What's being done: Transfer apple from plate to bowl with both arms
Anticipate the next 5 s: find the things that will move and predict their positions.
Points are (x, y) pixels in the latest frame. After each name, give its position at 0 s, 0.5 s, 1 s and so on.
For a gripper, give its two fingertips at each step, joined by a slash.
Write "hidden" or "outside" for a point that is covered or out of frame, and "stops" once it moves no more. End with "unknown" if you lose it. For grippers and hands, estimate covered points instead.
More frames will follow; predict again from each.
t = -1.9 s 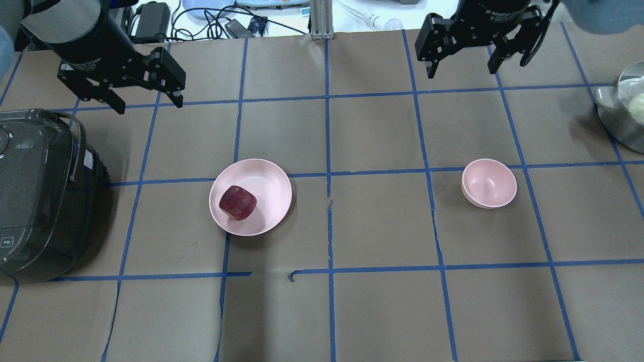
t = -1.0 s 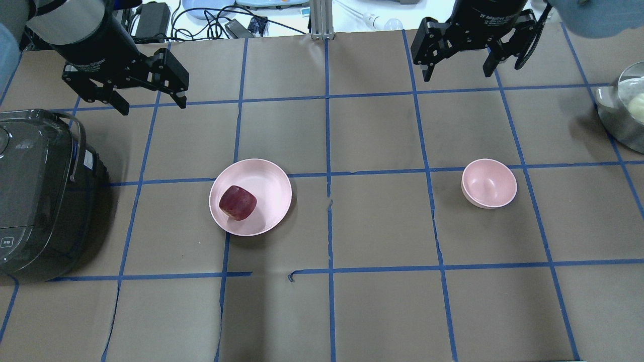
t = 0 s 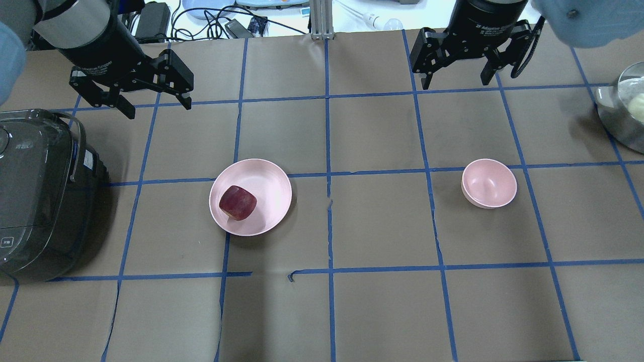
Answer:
small pink bowl: (489, 183) (489, 183) (489, 183) (489, 183) (489, 183) (489, 183) (489, 183) (488, 188) (463, 177) (410, 179) (386, 188)
robot's left gripper: (136, 115)/(188, 106) (135, 115)/(187, 106) (134, 114)/(186, 105) (143, 130)/(194, 118) (156, 160)/(201, 141) (184, 193)/(219, 166) (201, 205)/(229, 176) (209, 207)/(234, 179) (216, 212)/(241, 184) (222, 218)/(245, 193) (222, 206)/(244, 189)
robot's right gripper: (427, 83)/(481, 80) (426, 82)/(481, 79) (426, 82)/(481, 79) (427, 80)/(481, 77) (451, 93)/(498, 91) (492, 147)/(532, 145) (495, 178)/(530, 177) (507, 187)/(510, 187) (500, 175)/(502, 175) (429, 180)/(430, 180) (405, 190)/(412, 191)

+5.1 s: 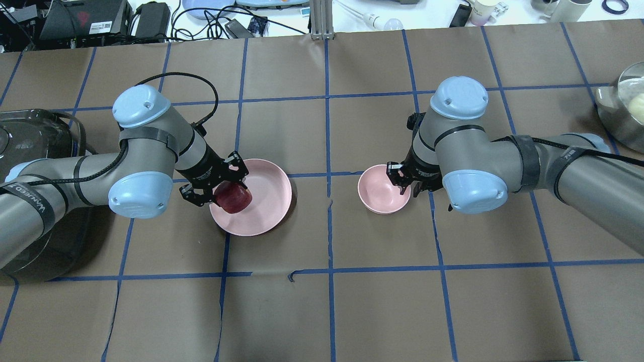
dark red apple: (232, 196) (234, 165) (272, 156) (327, 159) (368, 171) (379, 182) (387, 192) stops
robot's left gripper: (222, 202)/(244, 187) (219, 166)/(245, 158) (261, 153)/(289, 150) (318, 155)/(346, 148) (356, 172)/(384, 163) (369, 185)/(396, 176) (367, 184)/(400, 173) (331, 167)/(369, 158) (249, 154)/(289, 148) (155, 125)/(204, 121) (130, 112)/(184, 108)
robot's right gripper: (405, 188)/(414, 190) (410, 138)/(451, 142) (433, 90)/(491, 93) stops

